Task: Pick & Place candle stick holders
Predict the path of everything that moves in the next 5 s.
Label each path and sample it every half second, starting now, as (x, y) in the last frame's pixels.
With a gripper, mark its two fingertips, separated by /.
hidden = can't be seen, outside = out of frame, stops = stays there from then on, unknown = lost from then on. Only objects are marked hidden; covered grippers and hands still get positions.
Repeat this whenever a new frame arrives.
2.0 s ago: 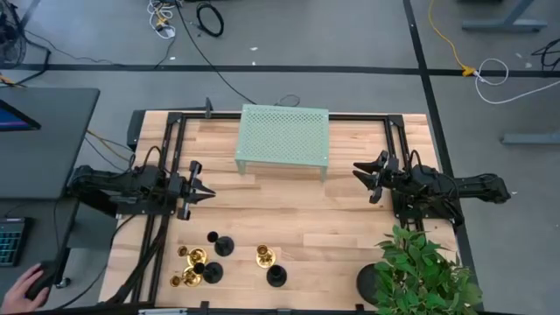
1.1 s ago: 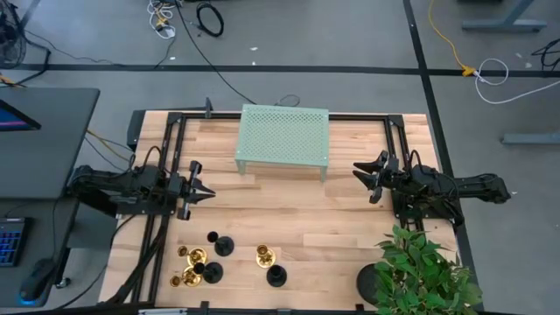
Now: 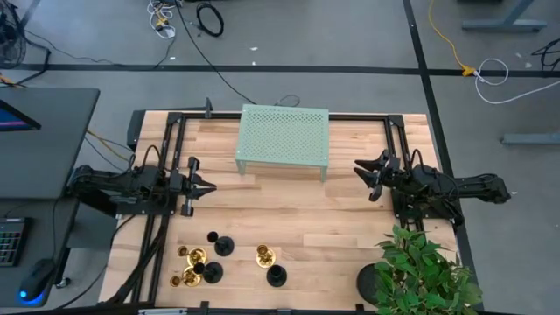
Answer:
black candlestick holder: (220, 244) (220, 244) (220, 244) (220, 244) (220, 244) (220, 244) (220, 244) (221, 242) (233, 227) (241, 179) (254, 141)
robot's left gripper: (218, 187)/(218, 189) (214, 187)/(214, 188) (216, 199)/(210, 212) (215, 218)/(207, 228) (217, 227)/(208, 238) (223, 234)/(215, 245) (225, 237)/(219, 246) (223, 240)/(222, 241) (235, 223)/(235, 223) (247, 174)/(247, 174) (254, 132)/(254, 132)

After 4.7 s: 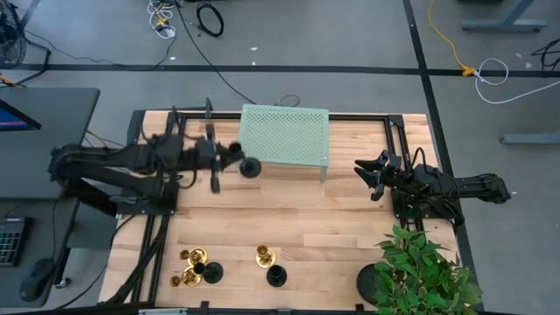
black candlestick holder: (245, 160) (260, 132) (276, 119) (280, 114) (284, 106) (288, 100) (286, 101) stops
robot's left gripper: (247, 153)/(247, 153) (264, 122)/(264, 122) (279, 112)/(279, 112) (283, 108)/(283, 108) (285, 95)/(285, 95) (289, 92)/(289, 92) (290, 94)/(290, 94) (292, 95)/(292, 96) (288, 91)/(291, 98) (276, 97)/(279, 105) (247, 156)/(243, 165)

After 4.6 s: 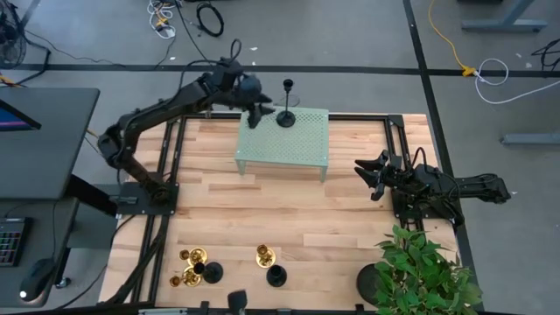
robot's left gripper: (271, 106)/(273, 114) (242, 170)/(238, 179) (226, 213)/(223, 219) (212, 222)/(210, 230) (190, 225)/(190, 233) (180, 228)/(179, 235) (177, 236)/(174, 243) (181, 240)/(178, 247) (184, 241)/(180, 248) (183, 244)/(181, 248) (191, 233)/(190, 236)

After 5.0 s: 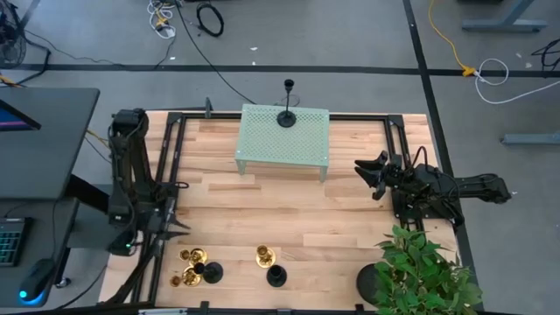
gold candlestick holder: (193, 257) (194, 257) (194, 256) (196, 254) (199, 250) (200, 250) (202, 250) (205, 248) (208, 238) (213, 219) (211, 186)
robot's left gripper: (191, 233)/(190, 236) (188, 245)/(187, 248) (189, 256)/(187, 259) (193, 254)/(192, 257) (197, 252)/(196, 255) (197, 250)/(196, 253) (202, 248)/(201, 250) (207, 242)/(206, 249) (210, 240)/(210, 240) (215, 222)/(215, 222) (213, 182)/(213, 182)

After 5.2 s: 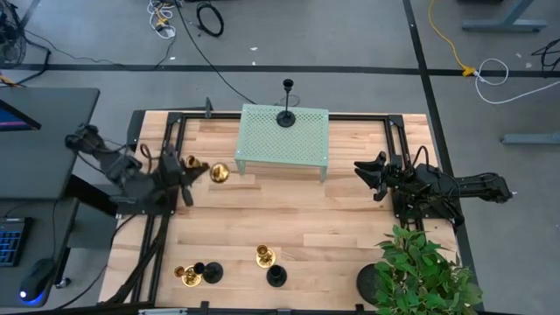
gold candlestick holder: (208, 169) (216, 146) (229, 129) (251, 129) (273, 136) (282, 138) (286, 138) (286, 138) (283, 135) stops
robot's left gripper: (210, 164)/(210, 164) (219, 141)/(219, 142) (233, 126)/(233, 126) (253, 124)/(253, 124) (276, 135)/(276, 135) (287, 136)/(287, 136) (289, 135)/(289, 136) (288, 135)/(289, 136) (287, 132)/(288, 134) (283, 132)/(283, 134) (270, 140)/(270, 142)

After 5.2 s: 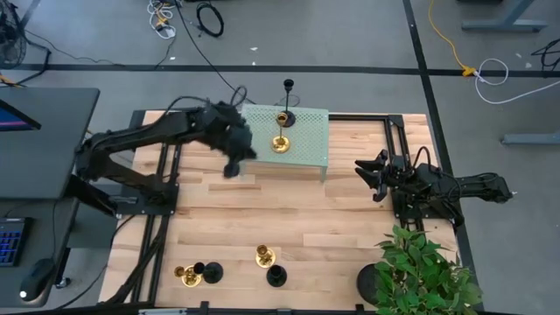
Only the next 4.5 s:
black candlestick holder: (208, 272) (208, 272) (208, 272) (208, 272) (208, 272) (208, 272) (208, 272) (208, 272) (214, 267) (222, 260)
robot's left gripper: (257, 158)/(256, 160) (234, 207)/(233, 209) (215, 228)/(213, 230) (198, 249)/(196, 250) (200, 257)/(198, 259) (204, 260)/(198, 266) (209, 268)/(201, 275) (211, 270)/(204, 275) (209, 272)/(208, 273) (218, 263)/(218, 264)

